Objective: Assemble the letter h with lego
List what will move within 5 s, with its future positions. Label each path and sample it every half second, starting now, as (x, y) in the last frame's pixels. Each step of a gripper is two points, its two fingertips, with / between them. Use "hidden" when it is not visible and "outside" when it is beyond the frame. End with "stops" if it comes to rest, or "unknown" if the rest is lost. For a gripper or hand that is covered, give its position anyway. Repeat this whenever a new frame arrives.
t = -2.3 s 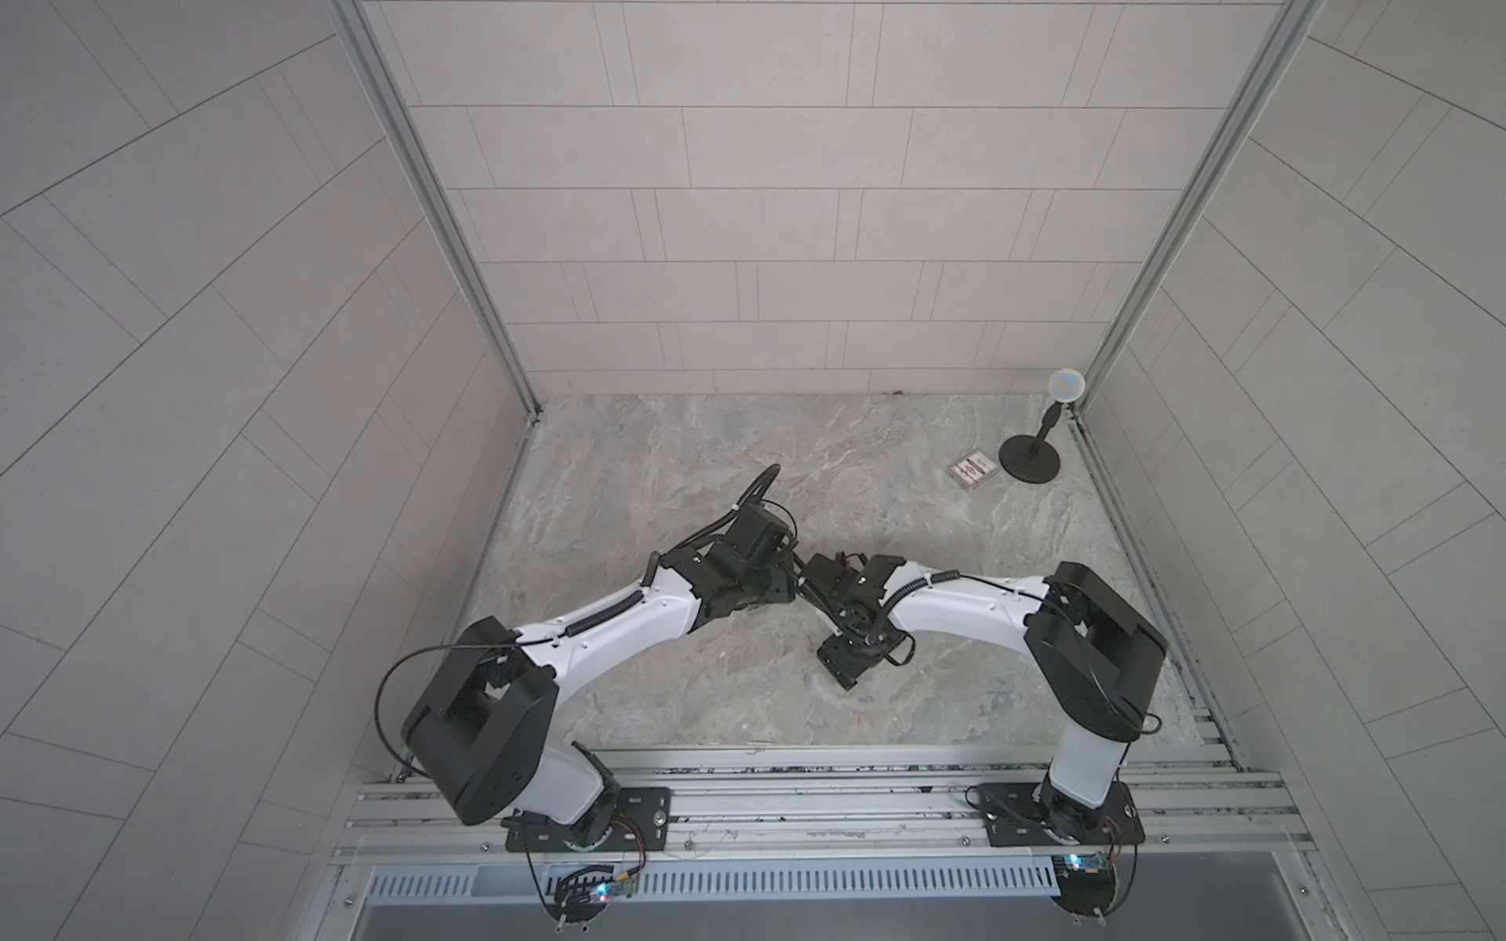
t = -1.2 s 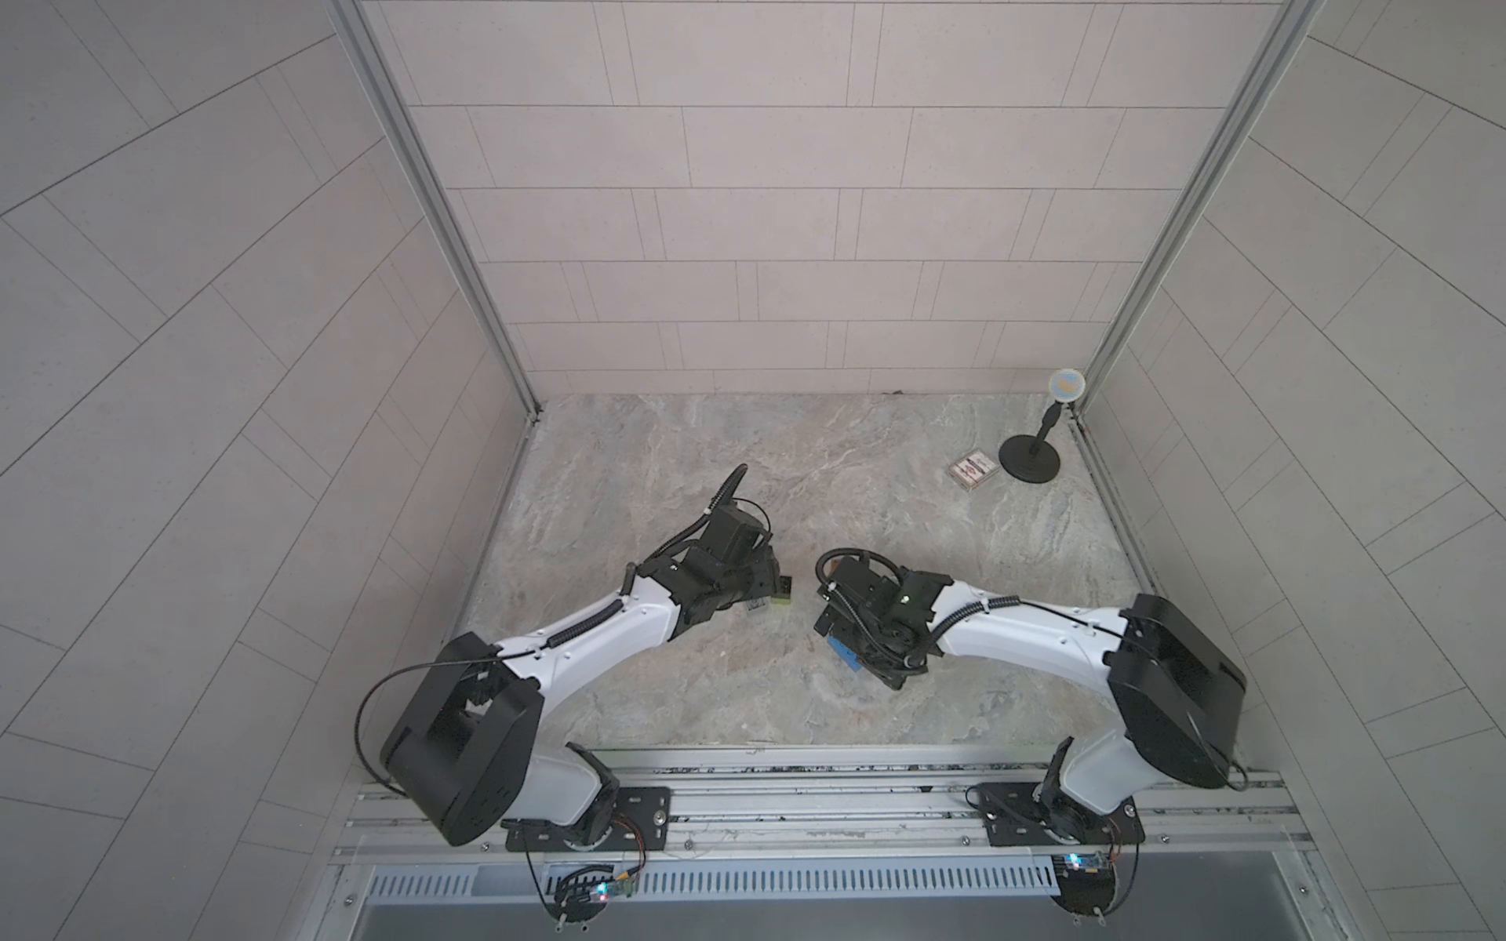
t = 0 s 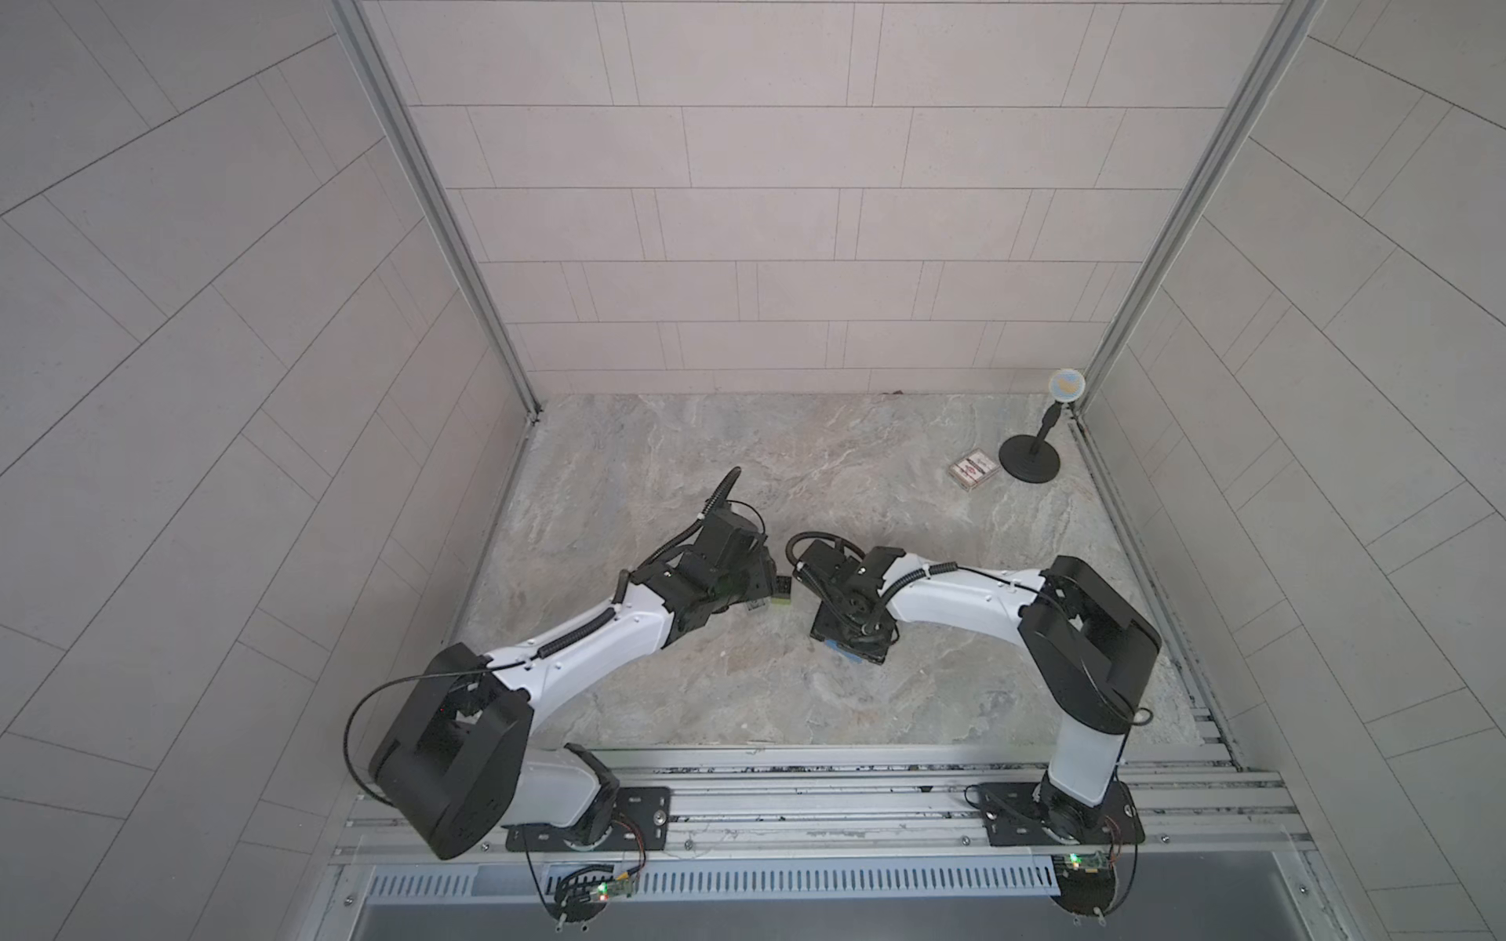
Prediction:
long light blue lego brick: (847, 645) (815, 598) (802, 578) stops
left gripper: (774, 598)/(774, 576) (741, 591)/(748, 570) (724, 586)/(733, 565) (727, 586)/(734, 565) (728, 586)/(735, 565) (730, 586)/(737, 565) (730, 586)/(737, 565) (731, 588)/(739, 567) (733, 587)/(740, 566) (736, 585)/(743, 563) (749, 584)/(756, 560)
right gripper: (826, 635)/(871, 654) (792, 600)/(839, 601) (778, 580)/(825, 576) (776, 583)/(824, 579) (774, 583)/(821, 579) (769, 583)/(817, 579) (770, 583)/(818, 578) (774, 583)/(821, 577) (773, 582)/(822, 574) (769, 579)/(826, 569) (782, 566)/(843, 560)

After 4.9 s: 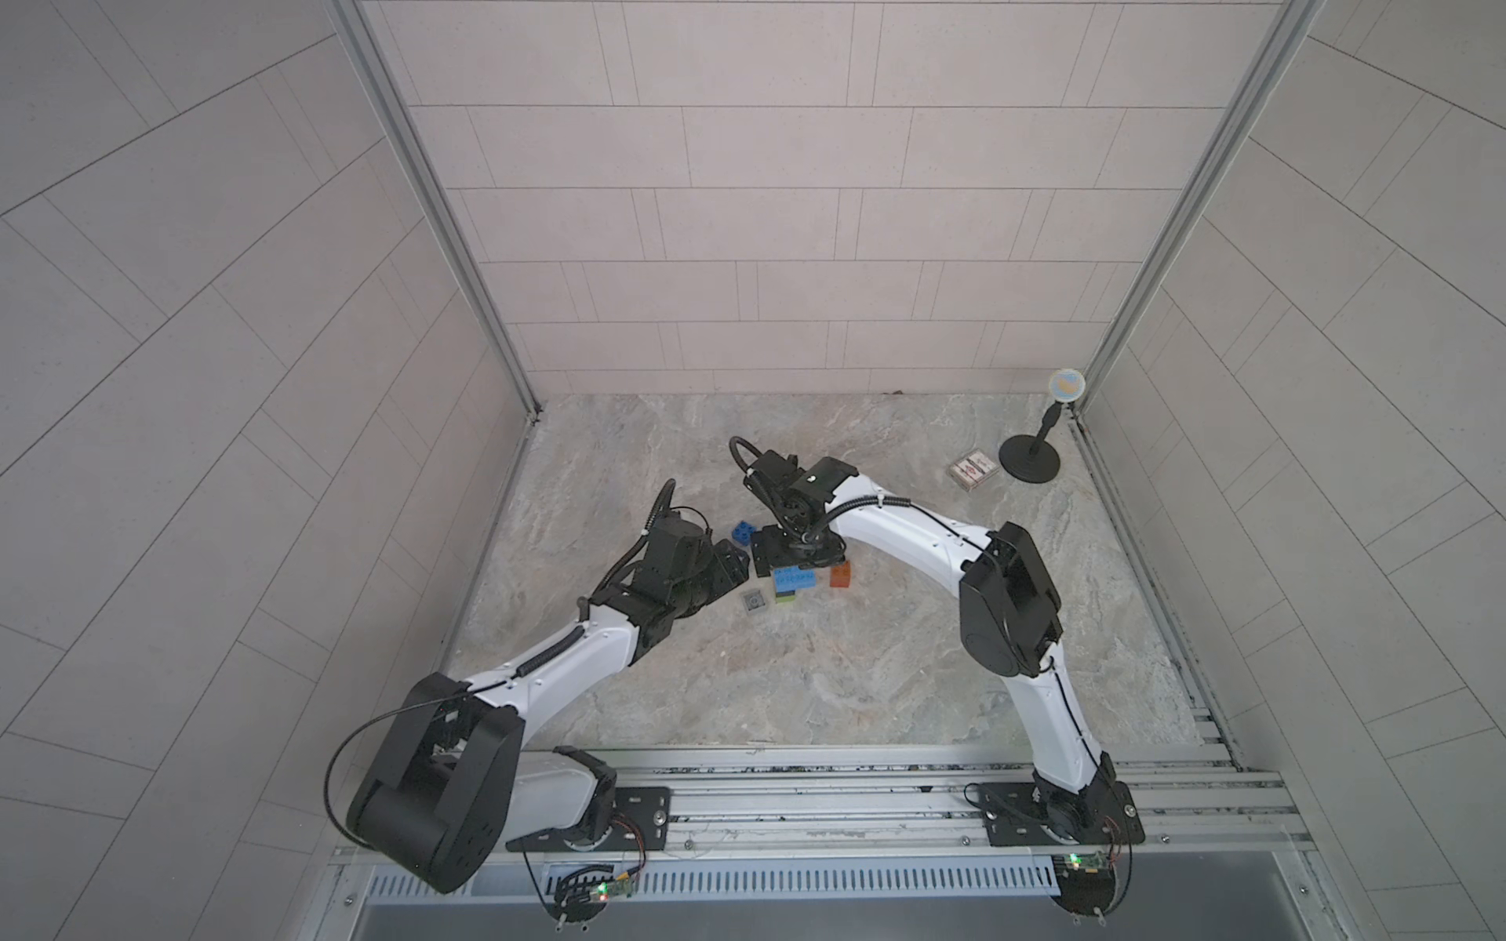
left gripper: (741, 583)/(748, 560) (779, 588)/(788, 562) (791, 590)/(796, 569) (794, 587)/(798, 566) (800, 581)/(800, 561) stops
right gripper: (762, 572)/(833, 562) (859, 543)/(885, 553) (859, 559)/(875, 567) (850, 558)/(862, 567) (844, 558)/(853, 567) stops

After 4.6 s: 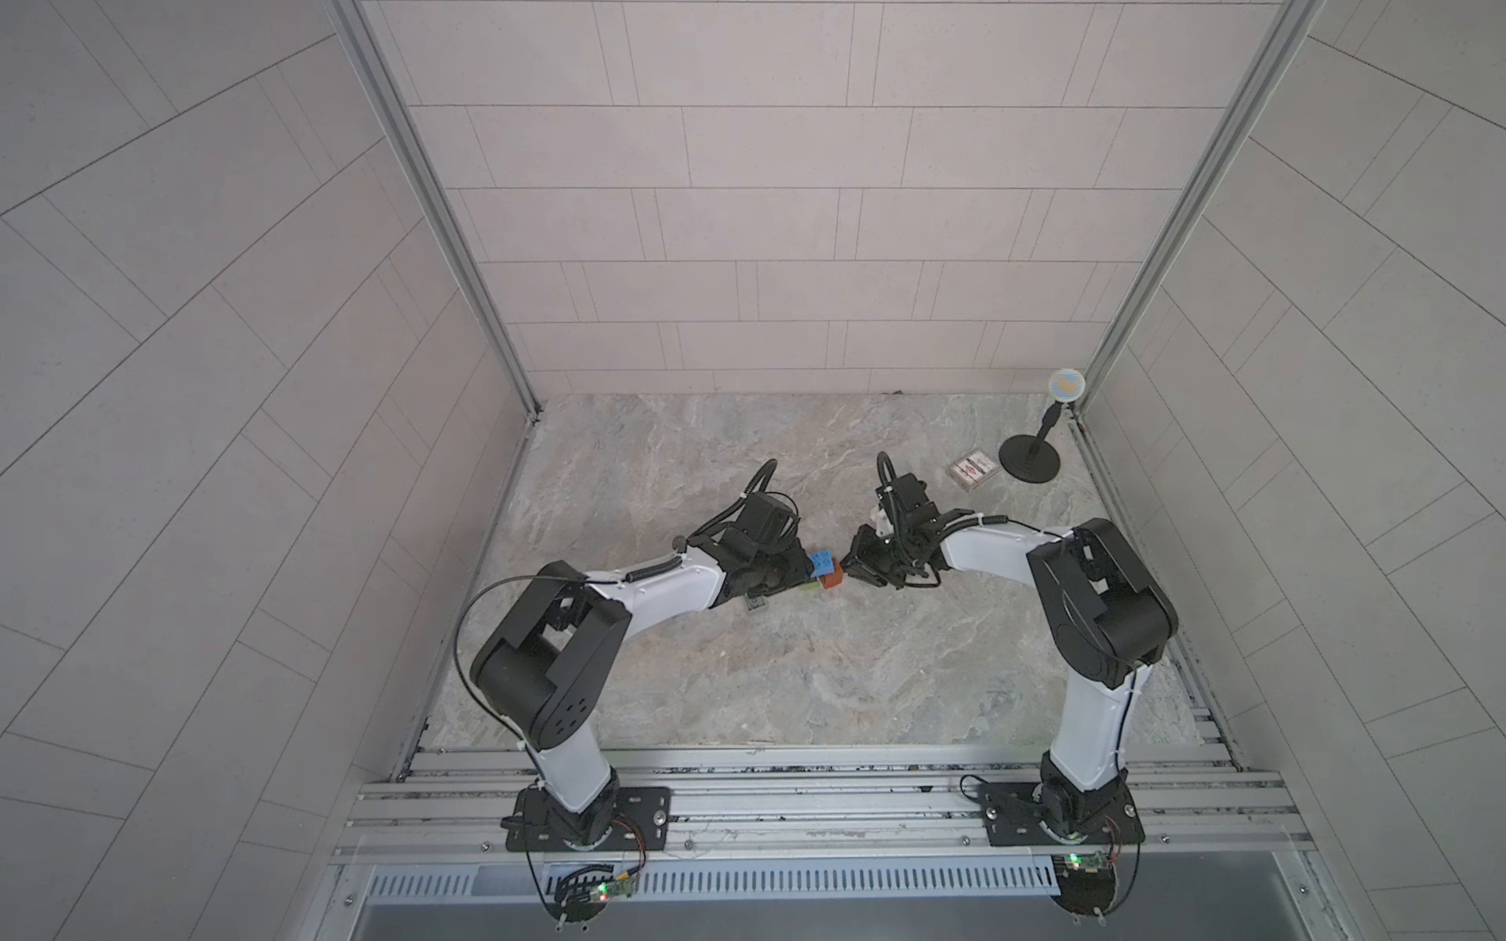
left gripper: (809, 579)/(805, 558) (809, 581)/(805, 558) (807, 581)/(806, 558) (805, 581)/(805, 558) (805, 581)/(808, 557) (807, 579)/(809, 555) (809, 578)/(811, 554) (813, 577)/(814, 553) (764, 558)/(792, 542) (712, 537)/(767, 530) (719, 527)/(763, 536)
right gripper: (840, 560)/(850, 572) (840, 562)/(847, 574) (841, 565)/(850, 576) (844, 563)/(853, 574) (836, 556)/(846, 566) (818, 550)/(830, 562) (818, 550)/(830, 561) (821, 548)/(832, 560) (829, 535)/(840, 546) (840, 521)/(849, 533) (856, 528)/(865, 540)

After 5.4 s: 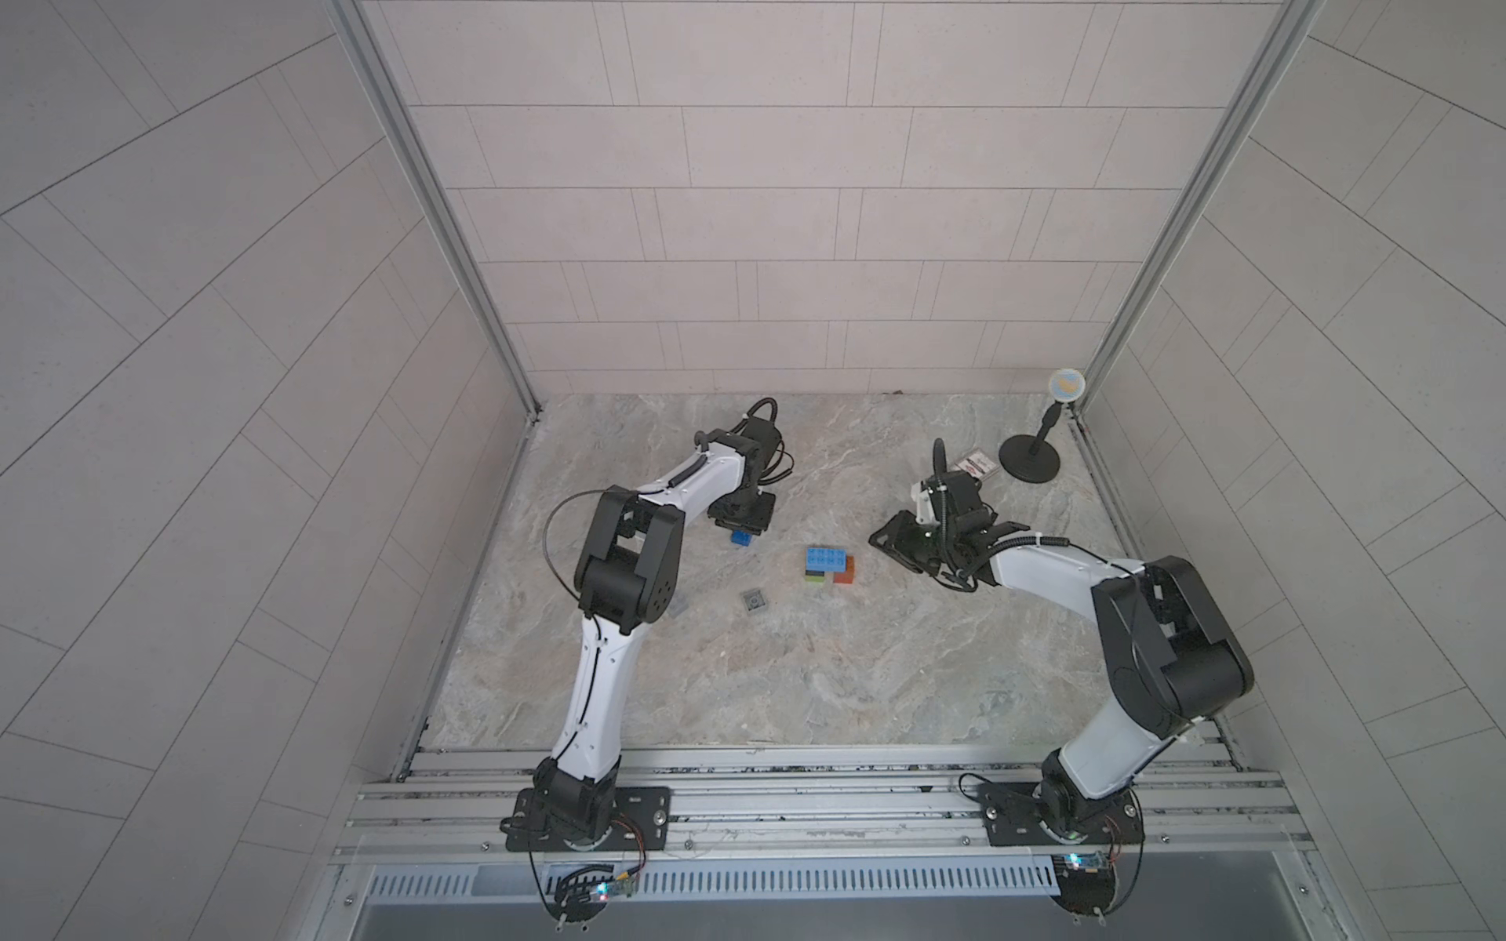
small dark blue lego brick: (741, 536) (798, 522) (812, 558) stops
left gripper: (730, 529)/(753, 534) (786, 520)/(809, 520) (798, 553)/(826, 553) (800, 551)/(828, 551) (798, 550)/(830, 550) (796, 548)/(832, 548) (790, 541)/(837, 539) (797, 539)/(825, 537) (803, 548)/(820, 548) (804, 551)/(821, 551) (797, 539)/(814, 539)
right gripper: (868, 536)/(878, 546) (859, 562)/(864, 572) stops

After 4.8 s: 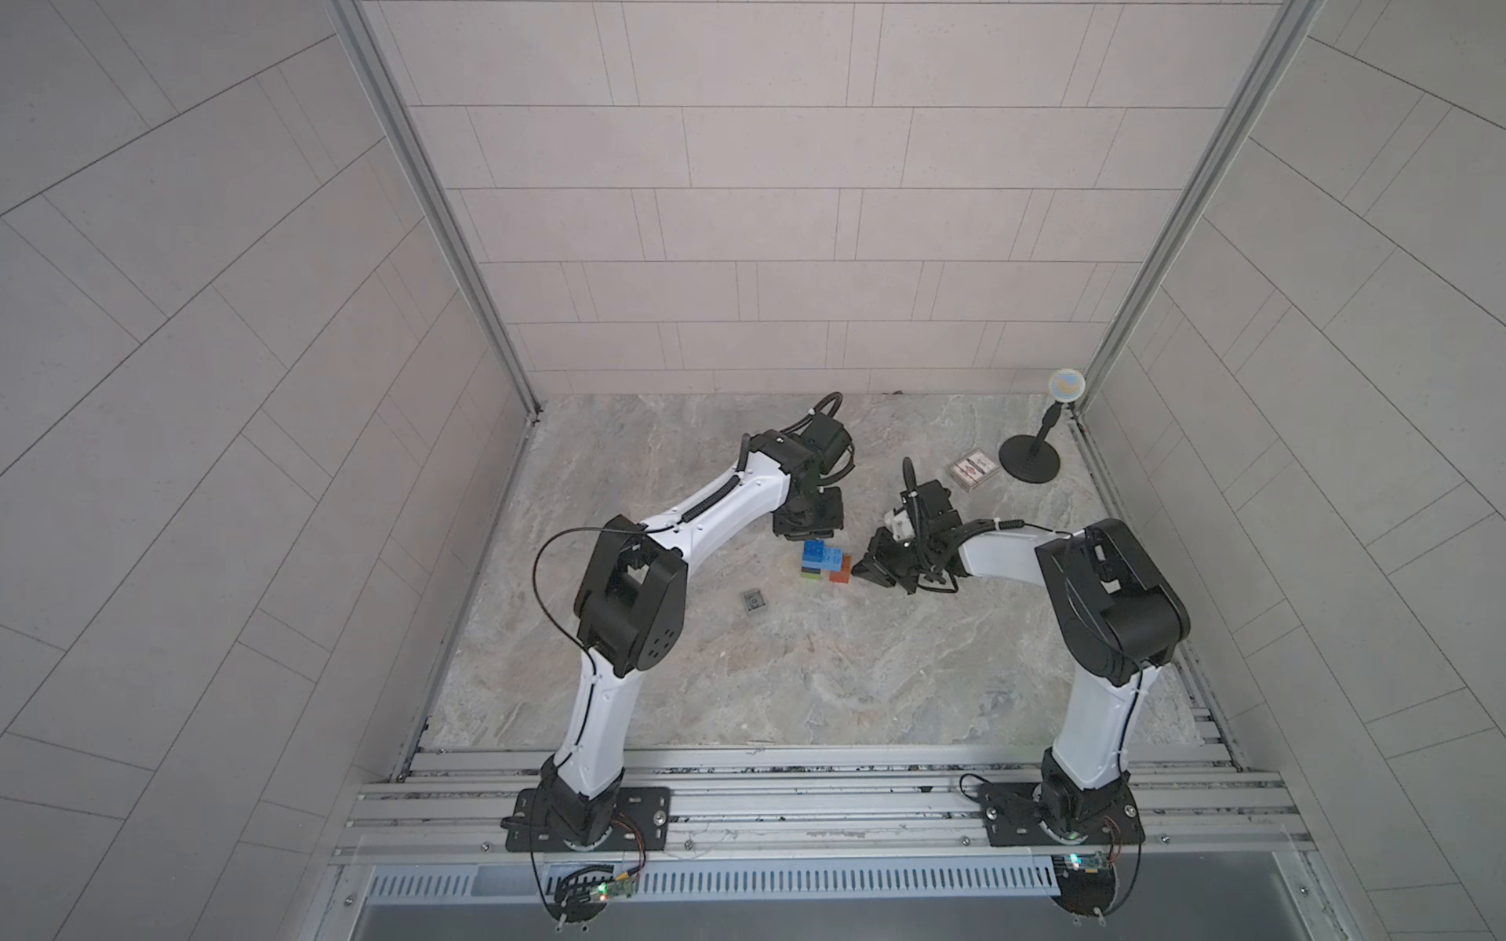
small gray lego brick: (753, 600) (753, 600) (753, 600) (753, 600) (753, 600) (753, 600) (753, 600) (753, 600) (764, 597) (788, 568) (809, 563)
left gripper: (800, 539)/(817, 539) (793, 539)/(809, 539) (798, 541)/(814, 541) (798, 543)/(814, 543) (798, 550)/(814, 550) (786, 559)/(808, 557) (744, 590)/(784, 580) (726, 608)/(781, 593) (747, 604)/(782, 592) (780, 578)/(797, 559) (803, 575)/(814, 550)
right gripper: (852, 562)/(856, 572) (852, 562)/(856, 572) (852, 562)/(856, 572) (852, 562)/(856, 572) (852, 562)/(856, 572) (854, 557)/(860, 567) (861, 538)/(871, 551) (873, 530)/(886, 546) (871, 525)/(887, 543) (853, 563)/(850, 580) (848, 580)/(831, 605)

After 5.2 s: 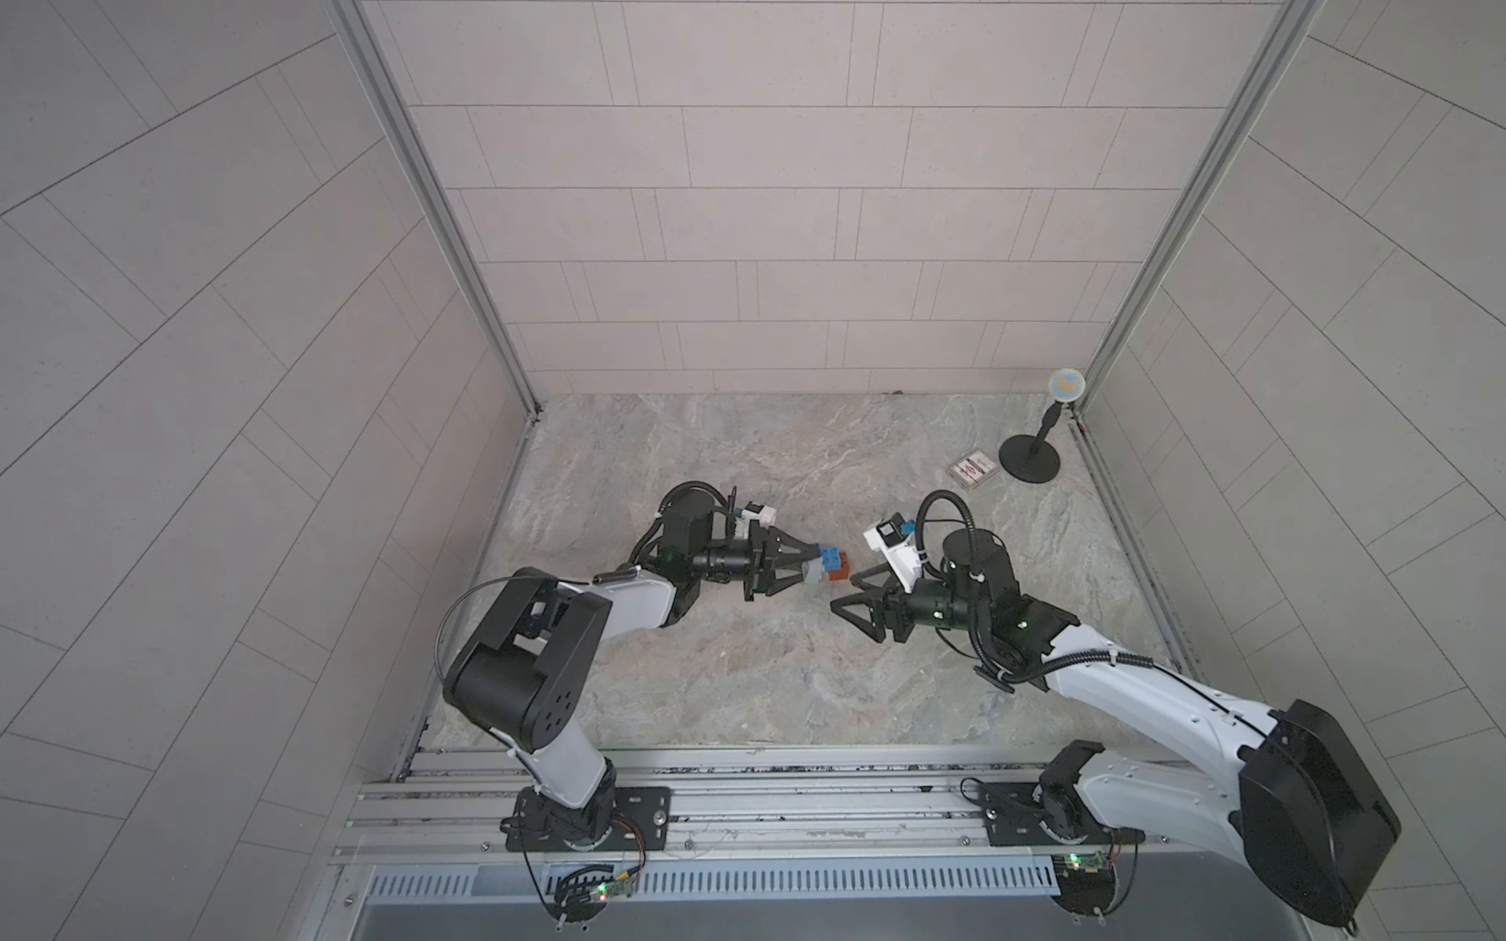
left gripper: (809, 579)/(819, 553) (814, 583)/(828, 558) (816, 582)/(831, 554) (792, 576)/(810, 543) (706, 542)/(722, 526) (689, 582)/(703, 566) (694, 583)/(708, 567) stops
right gripper: (850, 579)/(831, 607) (838, 555)/(814, 586) (831, 555)/(812, 587) (826, 558)/(816, 579) (804, 565)/(826, 568) (801, 559)/(828, 556) (800, 558)/(828, 553) (798, 557)/(826, 552) (793, 555)/(823, 550) (793, 560)/(826, 552) (798, 572)/(838, 562)

